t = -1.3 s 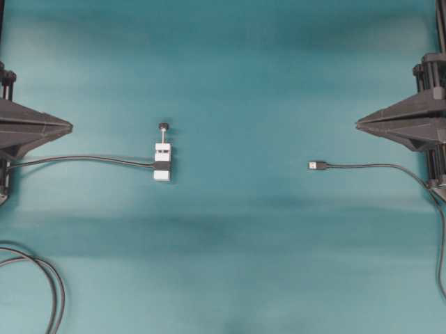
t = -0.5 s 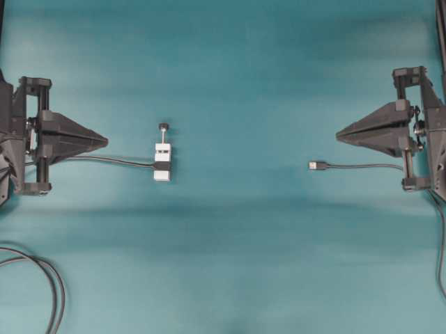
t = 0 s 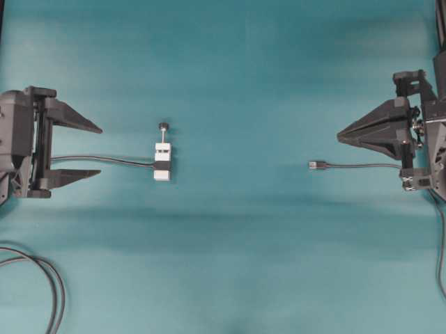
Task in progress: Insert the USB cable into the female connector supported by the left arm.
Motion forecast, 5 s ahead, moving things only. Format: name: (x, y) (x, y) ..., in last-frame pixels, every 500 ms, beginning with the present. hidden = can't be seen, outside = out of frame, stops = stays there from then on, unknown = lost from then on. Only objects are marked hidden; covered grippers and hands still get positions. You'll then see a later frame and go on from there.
robot's right gripper: (353, 134) (343, 140) (346, 148) (345, 152) (329, 157) (330, 159) (336, 167) (335, 167) (328, 161) (328, 160) (329, 172)

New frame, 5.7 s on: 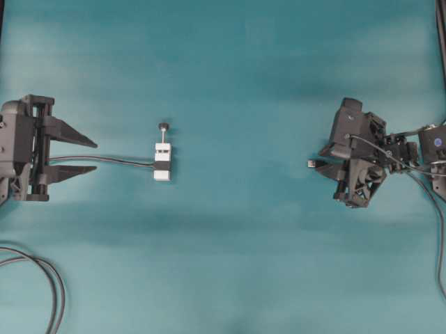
black USB cable plug: (317, 164) (327, 193) (322, 191) (321, 190) (321, 190) (321, 190) (320, 190) (320, 189) (309, 180) (291, 170) (259, 169)
robot's left gripper: (84, 155) (84, 155) (83, 155) (88, 155) (87, 156) (87, 156) (87, 156) (87, 155) (86, 156) (88, 158) (102, 159)
robot's right gripper: (329, 177) (341, 190) (333, 181) (321, 168) (327, 176) (338, 184) (337, 184) (330, 186) (335, 191) (306, 171) (260, 168)

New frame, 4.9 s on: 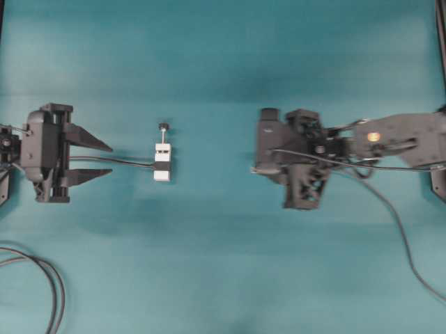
robot's left gripper: (100, 158) (122, 160) (135, 161) (137, 160) stops
robot's right gripper: (269, 169) (224, 167) (208, 163) (202, 165) (199, 159) (198, 158) (192, 158) (192, 167) (192, 165) (189, 165) (186, 159)

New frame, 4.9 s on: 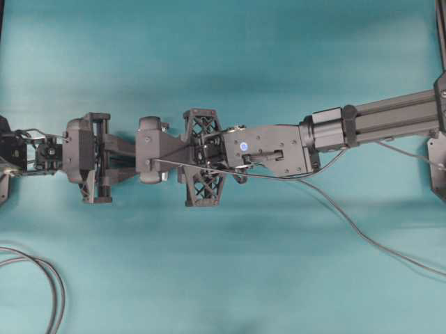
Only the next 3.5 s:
female USB connector in white clamp: (161, 159) (161, 158) (161, 157) (166, 156) (173, 155) (186, 156) (194, 157) (194, 157)
robot's left gripper: (139, 161) (143, 162) (143, 162) (153, 162) (156, 163) (130, 165) (103, 160) (63, 149)
robot's right gripper: (186, 160) (185, 161) (178, 161) (180, 161) (180, 161) (205, 162) (212, 154) (250, 154)

